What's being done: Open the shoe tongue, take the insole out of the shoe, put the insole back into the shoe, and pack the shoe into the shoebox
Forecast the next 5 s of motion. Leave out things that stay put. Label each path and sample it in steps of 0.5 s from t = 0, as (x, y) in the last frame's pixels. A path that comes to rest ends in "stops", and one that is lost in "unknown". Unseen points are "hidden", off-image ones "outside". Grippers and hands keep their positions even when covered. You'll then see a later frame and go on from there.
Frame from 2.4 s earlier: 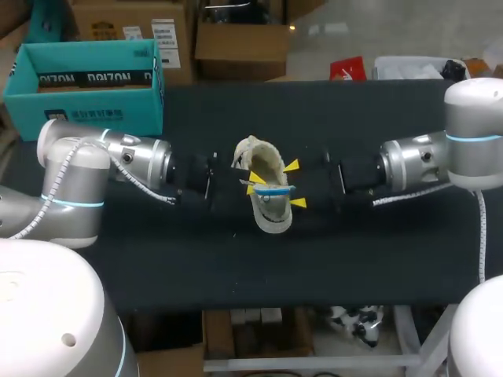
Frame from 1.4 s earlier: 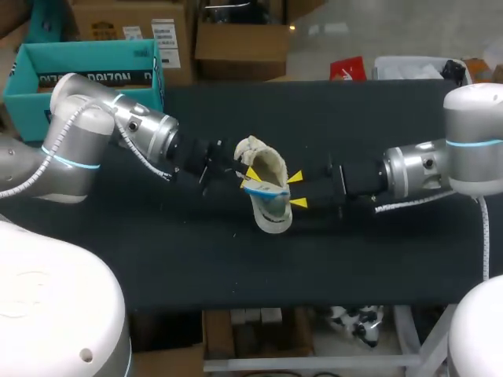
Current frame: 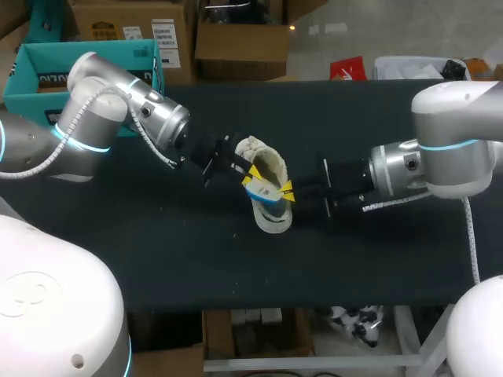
robot's left gripper: (257, 178) (259, 179) (257, 180) (253, 183) (255, 184) stops

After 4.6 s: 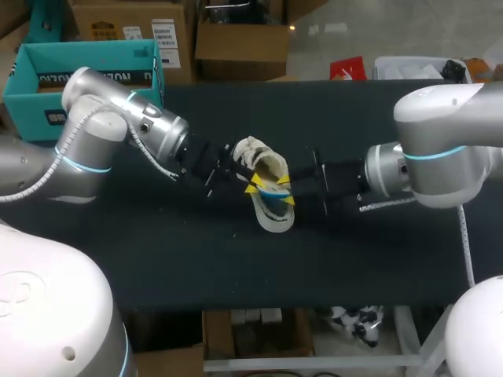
robot's left gripper: (259, 185) (259, 184) (259, 184) (258, 185) (260, 184) (258, 183) (253, 178) (238, 157) (232, 152) (222, 145) (220, 136)
robot's right gripper: (284, 192) (283, 191) (280, 189) (282, 191) (280, 195) (278, 192) (278, 196) (280, 202) (278, 197) (270, 194) (267, 202)

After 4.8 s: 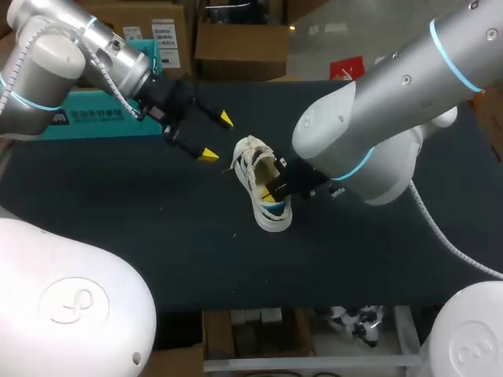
robot's left gripper: (220, 138) (222, 137) (217, 138) (216, 146) (220, 153) (228, 161) (238, 167) (250, 174) (252, 180) (246, 178) (250, 171)
robot's right gripper: (268, 197) (267, 206) (274, 195) (296, 179) (306, 174) (325, 164) (333, 154) (334, 150) (349, 149) stops

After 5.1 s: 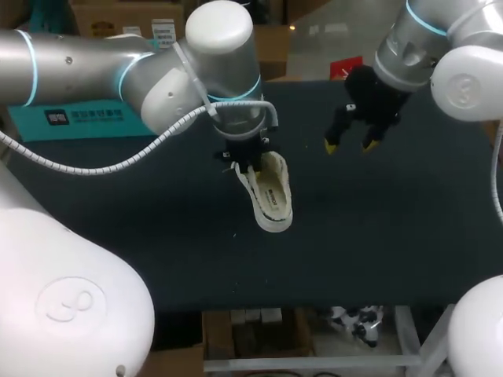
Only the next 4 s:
black and white canvas shoe: (265, 181) (260, 167) (244, 139) (214, 95) (163, 45) (120, 39) (96, 54) (92, 73) (92, 86)
white insole with blue heel: (266, 185) (259, 173) (242, 145) (212, 101) (162, 52) (119, 46) (96, 60) (92, 79) (92, 92)
robot's left gripper: (251, 171) (249, 152) (227, 123) (208, 78) (153, 13) (106, 11) (84, 29) (83, 53) (86, 73)
robot's right gripper: (350, 145) (352, 142) (364, 144) stops

